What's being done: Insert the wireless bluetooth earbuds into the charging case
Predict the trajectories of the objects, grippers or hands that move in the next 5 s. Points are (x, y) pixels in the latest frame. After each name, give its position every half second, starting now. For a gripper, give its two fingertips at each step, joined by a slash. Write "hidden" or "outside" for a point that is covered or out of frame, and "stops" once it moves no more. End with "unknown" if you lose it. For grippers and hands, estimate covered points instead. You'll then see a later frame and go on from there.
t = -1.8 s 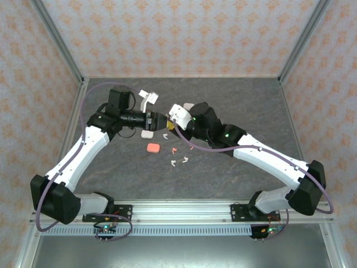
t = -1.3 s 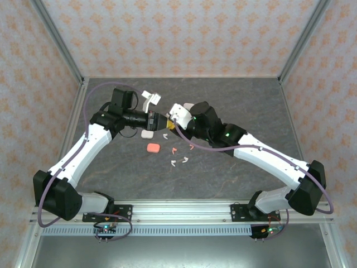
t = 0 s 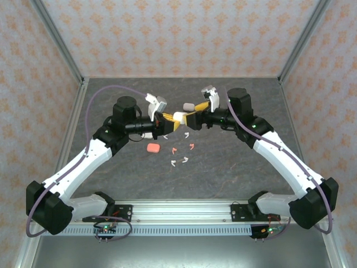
white charging case: (180, 118) (178, 116) (180, 117) (171, 127) (162, 136) (160, 139) (160, 139) (161, 139) (161, 138) (163, 131) (172, 121)
white earbud: (173, 163) (173, 163) (173, 163) (173, 163) (173, 163) (173, 163) (173, 163) (174, 166) (175, 165) (183, 137) (180, 117)
robot's left gripper: (178, 121)/(179, 123) (177, 120)/(178, 122) (178, 121)/(180, 123) (167, 132)/(169, 134) (158, 142)/(160, 145) (157, 144)/(159, 146) (158, 144)/(159, 146) (158, 143)/(160, 146) (158, 143)/(160, 146) (161, 135)/(162, 138) (170, 125)/(172, 128)
robot's right gripper: (184, 117)/(195, 109) (183, 112)/(194, 105) (184, 109)/(195, 103) (191, 119)/(200, 117) (174, 155)/(181, 153) (166, 158)/(172, 155) (168, 163)/(173, 160) (172, 165)/(176, 162) (175, 165)/(177, 163) (184, 134)/(187, 133) (185, 110)/(188, 109)

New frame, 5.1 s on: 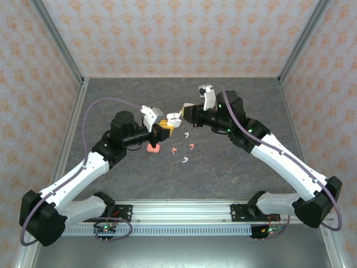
white charging case: (173, 120) (174, 119) (174, 119) (173, 120) (164, 125) (160, 130) (160, 130) (160, 130) (161, 130) (165, 130) (170, 129)
white earbud: (179, 114) (172, 120) (171, 119) (170, 119) (161, 126) (158, 131) (158, 131) (158, 131) (159, 131) (163, 131) (168, 130)
robot's left gripper: (171, 125)/(173, 127) (173, 123)/(175, 125) (173, 123)/(175, 125) (173, 123)/(174, 125) (161, 131)/(163, 134) (158, 135)/(160, 137) (158, 135)/(160, 137) (158, 135)/(160, 137) (158, 135)/(160, 137) (161, 135)/(163, 137) (175, 130)/(177, 132)
robot's right gripper: (183, 109)/(186, 108) (174, 113)/(177, 112) (172, 116)/(175, 115) (177, 106)/(186, 103) (192, 126)/(200, 126) (187, 152)/(194, 152) (185, 157)/(191, 156) (183, 159)/(188, 159) (185, 158)/(188, 157) (192, 139)/(195, 138) (198, 121)/(200, 118)

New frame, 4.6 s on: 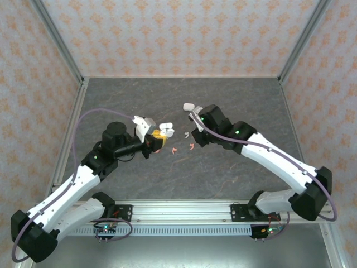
white charging case: (166, 130) (171, 129) (177, 128) (181, 127) (180, 128) (181, 127) (183, 122) (185, 117) (186, 113) (187, 111) (188, 108)
white earbud: (164, 131) (169, 129) (174, 128) (178, 127) (178, 128) (178, 127) (180, 122) (182, 117) (184, 113) (184, 111) (185, 109)
white earbud: hidden hidden hidden (184, 124) (184, 126) (183, 127) (185, 121) (187, 115) (189, 111) (190, 110) (190, 107)
robot's left gripper: (164, 135)/(166, 137) (178, 130)/(179, 132) (179, 131)/(180, 133) (179, 131)/(180, 133) (178, 131)/(180, 134) (178, 132)/(179, 134) (179, 128)/(180, 131) (180, 120)/(182, 123) (184, 117)/(186, 119) (184, 116)/(186, 118) (185, 112)/(187, 114)
robot's right gripper: (195, 132)/(198, 131) (197, 120)/(199, 117) (192, 120)/(194, 117) (188, 123)/(190, 120) (187, 126)/(189, 123) (185, 128)/(188, 121) (190, 117)/(198, 106) (195, 102)/(205, 101) (191, 102)/(200, 102) (189, 103)/(197, 104) (194, 105)/(203, 105)

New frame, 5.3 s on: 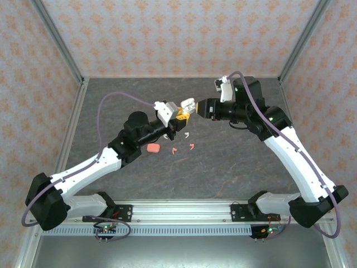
white charging case: (189, 107) (189, 107) (189, 107) (189, 107) (189, 107) (189, 107) (189, 110) (190, 114) (191, 116) stops
white earbud: (186, 107) (186, 107) (186, 108) (186, 108) (187, 109) (187, 109) (187, 112) (188, 115) (188, 117) stops
white earbud: (191, 106) (191, 106) (191, 106) (191, 106) (192, 107) (192, 107) (192, 111) (193, 114) (194, 117) stops
robot's left gripper: (186, 111)/(189, 114) (187, 112)/(189, 114) (187, 112)/(189, 114) (187, 112)/(189, 114) (187, 112)/(189, 115) (187, 112)/(189, 115) (187, 114)/(189, 117) (188, 118)/(190, 120) (189, 120)/(190, 123) stops
robot's right gripper: (197, 107)/(204, 107) (195, 106)/(201, 106) (196, 105)/(201, 105) (196, 104)/(202, 104) (194, 101)/(201, 103) (192, 103)/(197, 104) (193, 106)/(197, 106) (195, 110)/(198, 110) (196, 115)/(198, 114) stops

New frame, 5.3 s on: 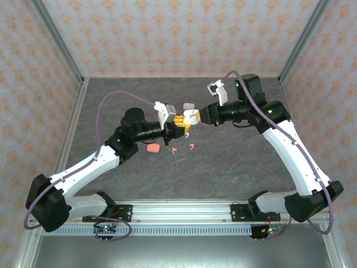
white earbud: (188, 118) (188, 118) (188, 119) (189, 120) (189, 120) (190, 121) (191, 119) (192, 117) (191, 117) (192, 117) (190, 111)
white earbud: (194, 118) (194, 118) (194, 118) (194, 119) (195, 120) (196, 120) (197, 118) (197, 117) (197, 116) (197, 116) (196, 110)
robot's right gripper: (196, 116)/(199, 114) (198, 114)/(200, 112) (197, 117)/(199, 116) (197, 117)/(200, 116) (197, 117)/(199, 116) (196, 115)/(201, 114) (201, 109)/(211, 107) (202, 118)/(211, 116) (201, 118)/(209, 116) (203, 117)/(211, 115) (207, 113)/(216, 112)

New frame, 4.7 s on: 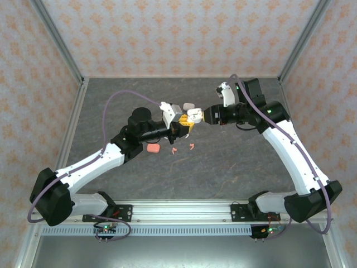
white charging case: (195, 116) (191, 107) (191, 106) (192, 106) (192, 106) (192, 106) (192, 106) (192, 107) (192, 109) (192, 111) (193, 112)
white earbud: (192, 117) (189, 108) (189, 106) (190, 107) (190, 107) (190, 107) (190, 108) (190, 109) (190, 110) (190, 112) (191, 113)
white earbud: (197, 116) (195, 106) (194, 104) (195, 104) (195, 104) (195, 106) (195, 106) (195, 107) (195, 109) (196, 111) (196, 113)
robot's left gripper: (192, 120)/(193, 123) (189, 112)/(191, 114) (190, 110)/(193, 112) (191, 110)/(193, 113) (191, 110)/(193, 112) (191, 110)/(193, 112) (191, 110)/(193, 112) (191, 111)/(194, 113) (191, 112)/(193, 115) (192, 116)/(193, 118) (192, 117)/(193, 120)
robot's right gripper: (204, 116)/(211, 115) (211, 107)/(221, 108) (199, 93)/(209, 97) (196, 94)/(203, 97) (196, 96)/(202, 98) (196, 99)/(201, 101) (195, 100)/(200, 102) (196, 102)/(200, 103) (199, 103)/(202, 103) (198, 109)/(200, 109) (200, 111)/(202, 110)

